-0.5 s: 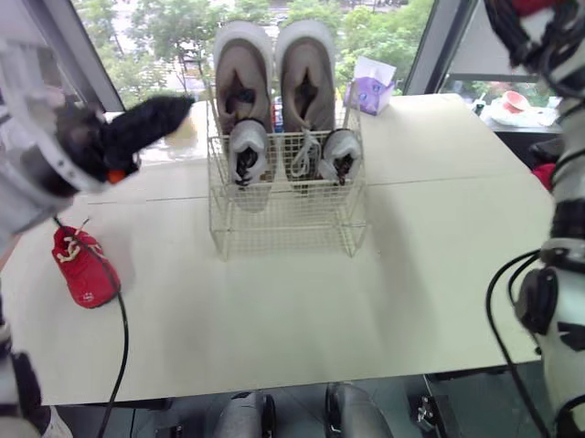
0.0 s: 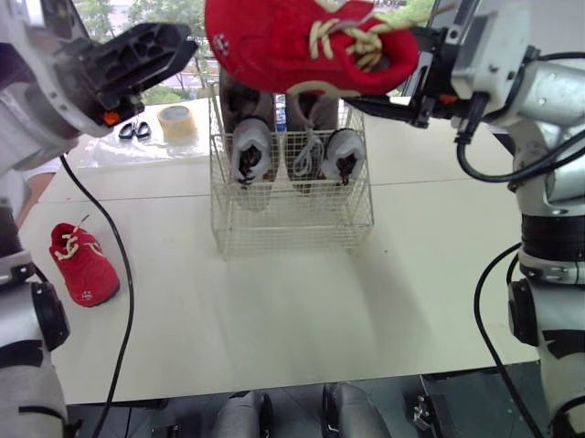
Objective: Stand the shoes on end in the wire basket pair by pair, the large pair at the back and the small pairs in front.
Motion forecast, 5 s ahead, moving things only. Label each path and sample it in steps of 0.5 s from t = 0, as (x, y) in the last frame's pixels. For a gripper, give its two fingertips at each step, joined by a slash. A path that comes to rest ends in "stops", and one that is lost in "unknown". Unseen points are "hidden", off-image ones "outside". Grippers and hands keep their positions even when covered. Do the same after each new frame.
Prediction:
small red shoe: (309, 46) (287, 34) (265, 23) (258, 20) (275, 27) (288, 36) (326, 68) (352, 109) (344, 155) (336, 201) (338, 201)
left gripper: (197, 45)/(190, 29) (197, 28)/(188, 18) (197, 10)/(187, 7) (204, 4)/(192, 5) (220, 14)/(209, 19) (233, 23)/(221, 30) (244, 140)/(233, 135) (248, 227)/(238, 213) (244, 227)/(233, 214) (239, 228)/(229, 214) (120, 150)/(82, 141)
right gripper: (344, 99)/(366, 46) (364, 62)/(371, 42) (385, 25)/(375, 39) (394, 2)/(373, 31) (384, 1)/(358, 16) (371, 0)/(352, 10) (374, 41)/(373, 32) (374, 93)/(382, 65) (360, 146)/(365, 110) (346, 200)/(348, 154) (376, 123)/(375, 61)

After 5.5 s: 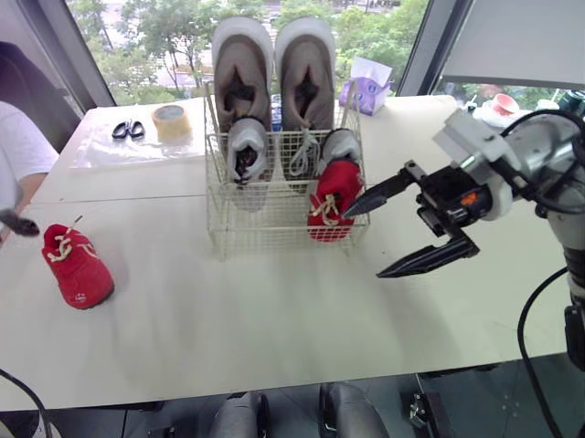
small red shoe: (79, 267) (82, 262) (86, 256) (87, 252) (84, 199) (126, 126) (242, 140) (283, 172) (280, 194) (289, 203) (287, 204)
left gripper: (38, 231)/(23, 227) (51, 220)/(37, 216) (63, 209)/(52, 204) (77, 216)/(68, 210) (81, 187)/(72, 178) (118, 117)/(104, 109) (232, 125)/(212, 126) (274, 160)/(255, 164) (276, 184)/(241, 176) (273, 202)/(233, 178) (158, 156)/(110, 147)
right gripper: (376, 276)/(342, 215) (371, 276)/(342, 216) (367, 276)/(341, 216) (359, 272)/(338, 213) (351, 260)/(336, 204) (351, 247)/(341, 195) (355, 233)/(348, 189) (357, 226)/(353, 186) (357, 224)/(355, 186) (356, 227)/(353, 192) (387, 238)/(385, 212)

